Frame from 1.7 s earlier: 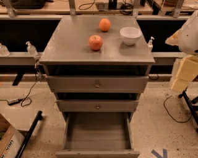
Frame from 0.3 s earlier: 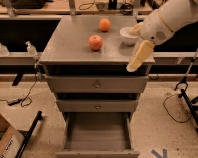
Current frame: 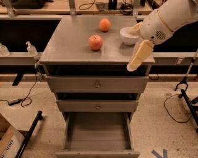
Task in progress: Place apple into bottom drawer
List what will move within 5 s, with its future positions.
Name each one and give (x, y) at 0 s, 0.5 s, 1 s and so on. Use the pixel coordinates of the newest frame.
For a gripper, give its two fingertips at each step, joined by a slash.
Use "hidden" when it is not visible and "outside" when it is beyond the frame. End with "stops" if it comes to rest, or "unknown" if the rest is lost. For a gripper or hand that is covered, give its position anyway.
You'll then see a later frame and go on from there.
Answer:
red apple: (96, 43) (96, 43) (96, 43) (96, 43) (96, 43) (96, 43) (96, 43) (96, 42) (98, 41) (98, 40) (99, 47)
robot gripper: (131, 69)/(129, 31) (118, 64)/(123, 29) (109, 60)/(120, 29) (102, 56)/(117, 30) (95, 53)/(115, 31) (88, 53)/(108, 34) (86, 51)/(105, 33) (87, 48)/(103, 34) (93, 45)/(100, 37) (93, 45)/(100, 36) (95, 54)/(101, 43)

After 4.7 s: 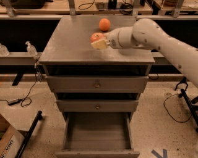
red apple: (98, 40) (100, 51) (102, 62) (103, 70) (101, 71) (99, 77) (98, 87) (101, 100) (103, 109) (101, 108) (100, 110)
robot gripper: (93, 45)/(100, 36) (96, 58)/(101, 46) (99, 70)/(102, 56) (101, 79)/(103, 62) (99, 80)/(101, 63) (97, 87)/(99, 70) (95, 96)/(98, 79) (99, 108)/(101, 93) (100, 116)/(103, 102) (98, 116)/(101, 101) (97, 118)/(100, 104)

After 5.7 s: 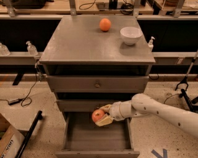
red apple: (99, 116) (97, 120) (96, 122) (96, 124) (97, 125) (96, 126) (93, 127) (92, 127) (93, 128) (93, 128) (94, 131)
robot gripper: (97, 124)/(99, 110) (95, 127)/(98, 114) (94, 129)/(96, 115) (94, 131)/(96, 118) (94, 132)/(98, 119) (93, 133)/(96, 120) (90, 134)/(93, 120) (90, 134)/(93, 120) (90, 134)/(93, 121) (91, 135)/(94, 122) (92, 137)/(95, 124)

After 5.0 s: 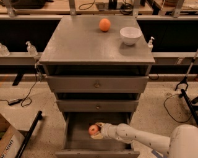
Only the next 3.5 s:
red apple: (94, 131) (95, 132) (94, 133) (93, 133) (92, 134) (91, 134) (91, 134) (91, 135)
robot gripper: (92, 137)/(95, 124) (92, 138)/(96, 126) (91, 139)/(95, 127) (90, 139)/(94, 127) (89, 139)/(93, 128) (89, 139)/(93, 128) (89, 139)/(93, 128) (88, 146)/(97, 125)

